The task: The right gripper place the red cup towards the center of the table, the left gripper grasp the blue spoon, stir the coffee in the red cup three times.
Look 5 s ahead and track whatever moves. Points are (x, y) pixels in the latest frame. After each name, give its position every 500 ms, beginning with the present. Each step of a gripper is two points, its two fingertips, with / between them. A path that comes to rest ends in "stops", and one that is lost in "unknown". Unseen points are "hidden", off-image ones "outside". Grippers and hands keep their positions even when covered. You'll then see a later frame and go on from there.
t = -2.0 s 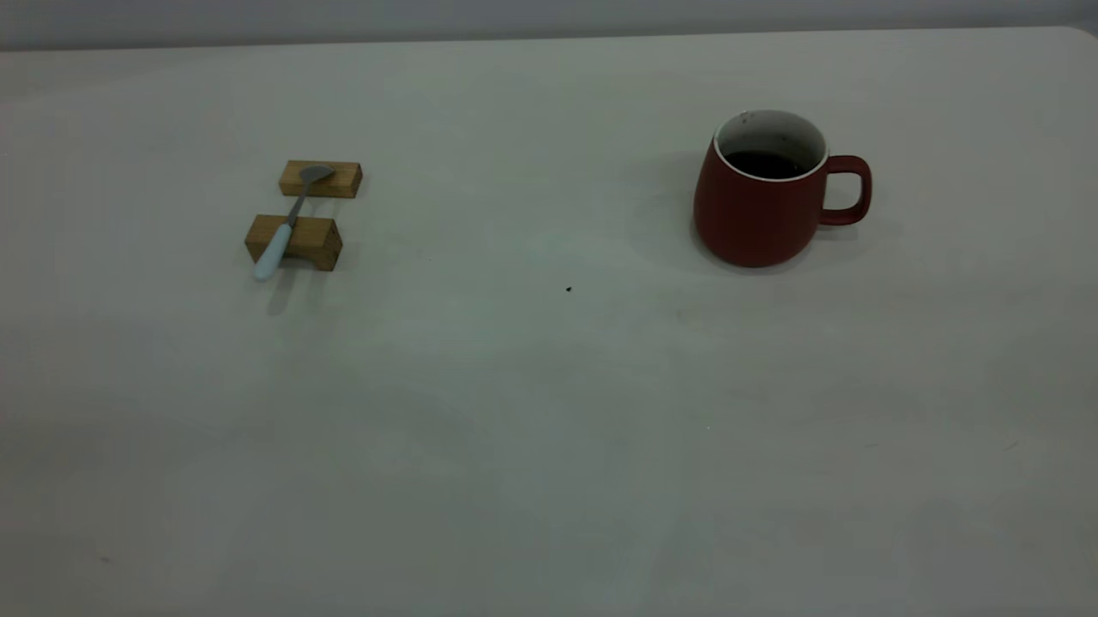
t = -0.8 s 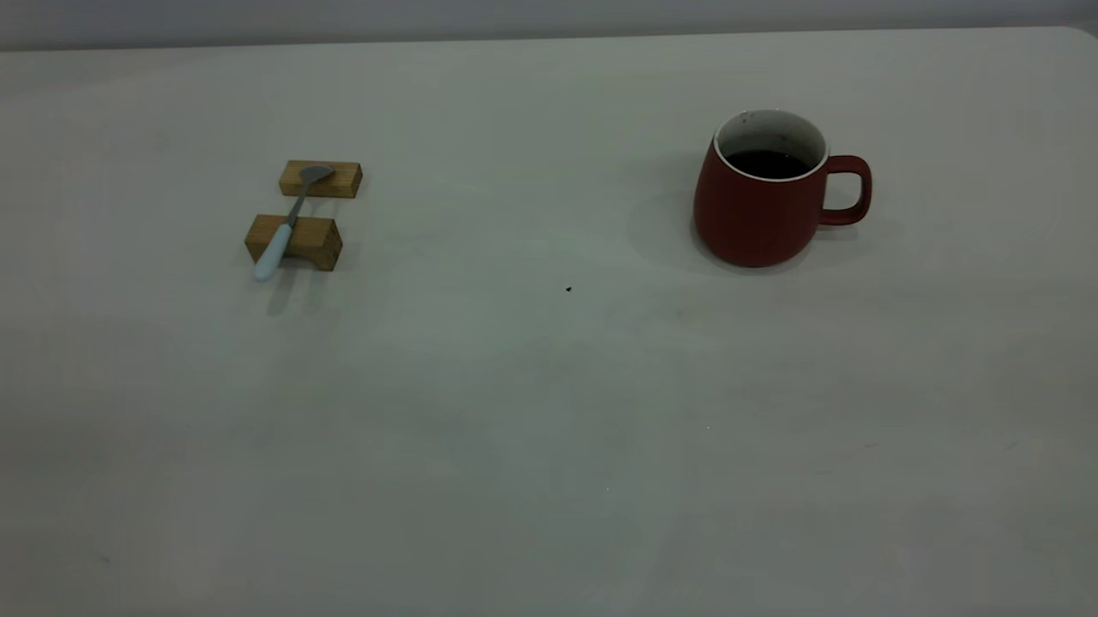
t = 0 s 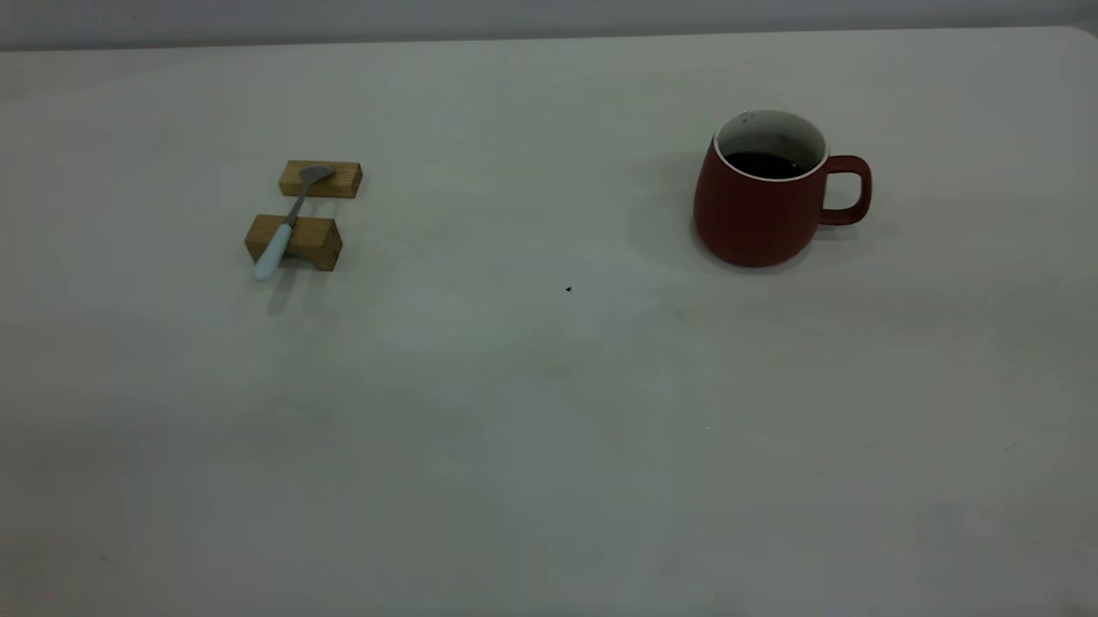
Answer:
red cup: (769, 190) (769, 190) (769, 190) (769, 190) (769, 190) (759, 188) (679, 187) (577, 190) (555, 190) stops
robot's right gripper: outside outside (918, 56)/outside (871, 153)/(882, 95) (872, 191)/(884, 139) (832, 209)/(844, 160) (743, 223)/(750, 170) (616, 211)/(624, 156) (622, 177)/(634, 128) (807, 43)/(878, 30) outside

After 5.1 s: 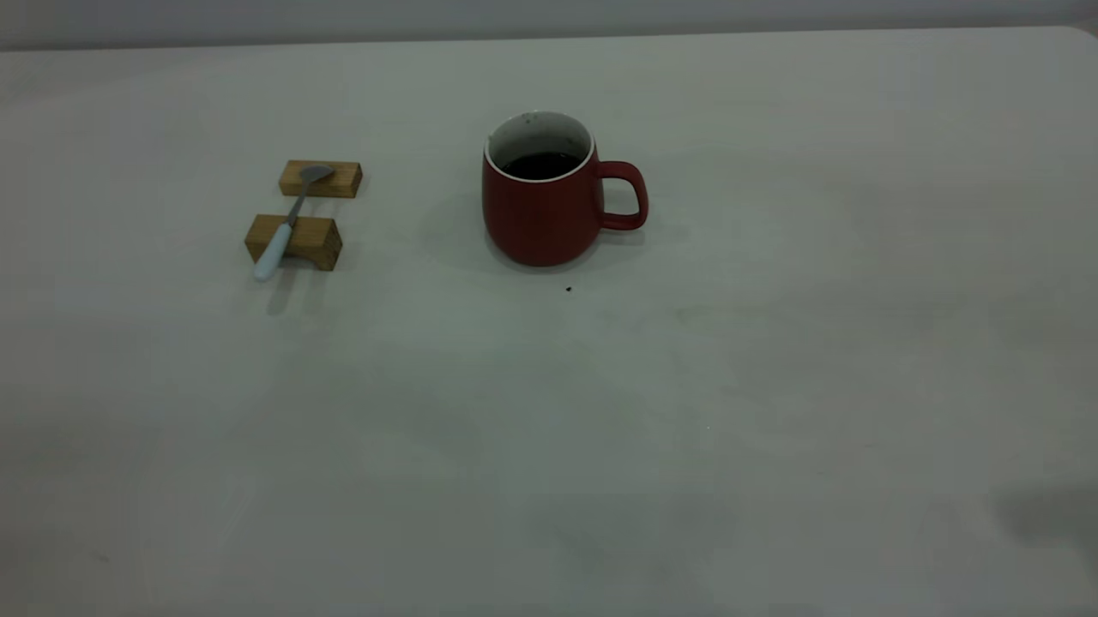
robot's left gripper: outside outside outside outside outside outside outside (64, 212)/(153, 201) (202, 214)/(275, 207) (232, 244)/(302, 239) (241, 285)/(309, 280)

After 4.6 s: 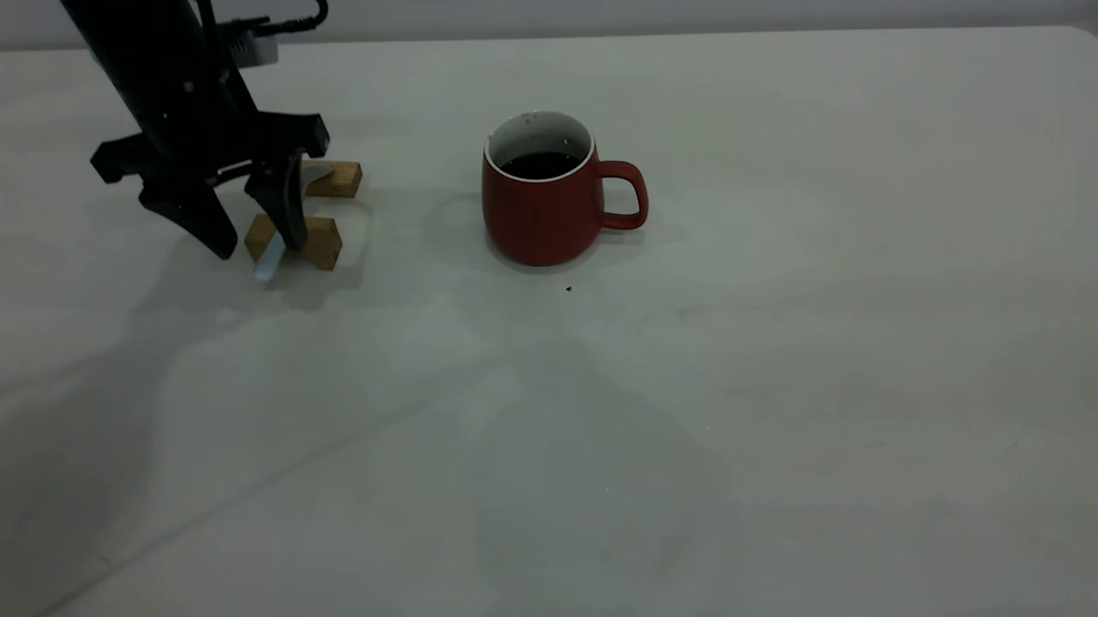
blue-handled spoon: (290, 221) (288, 221) (287, 210) (313, 136) (405, 2) hidden hidden hidden (599, 91) (572, 89) (559, 110)
robot's left gripper: (232, 250)/(302, 244) (244, 286)/(308, 281) (268, 280)/(288, 278) (306, 179)/(325, 171) outside outside outside outside (645, 69)/(639, 58) (625, 48)/(618, 38) (609, 87)/(604, 79)

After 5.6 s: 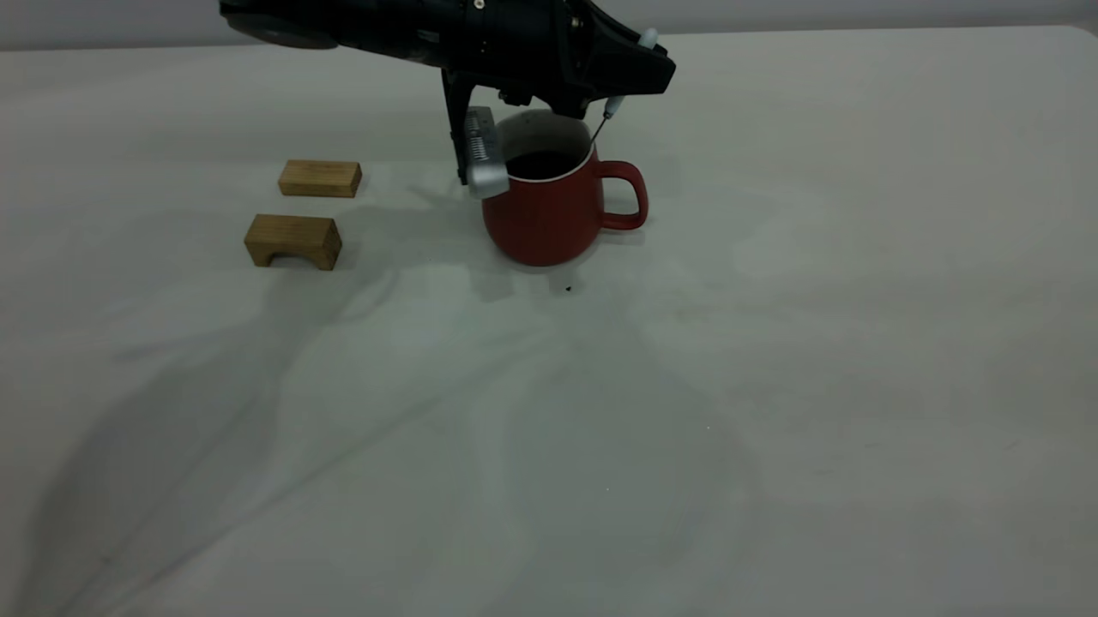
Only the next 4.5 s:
blue-handled spoon: (609, 113) (589, 103) (573, 102) (547, 124) (566, 133) (575, 134) stops
robot's left gripper: (668, 91)/(663, 81) (581, 57)/(575, 49) (636, 90)/(632, 80) (587, 102)/(585, 91) (539, 106)/(556, 44) outside outside outside outside outside

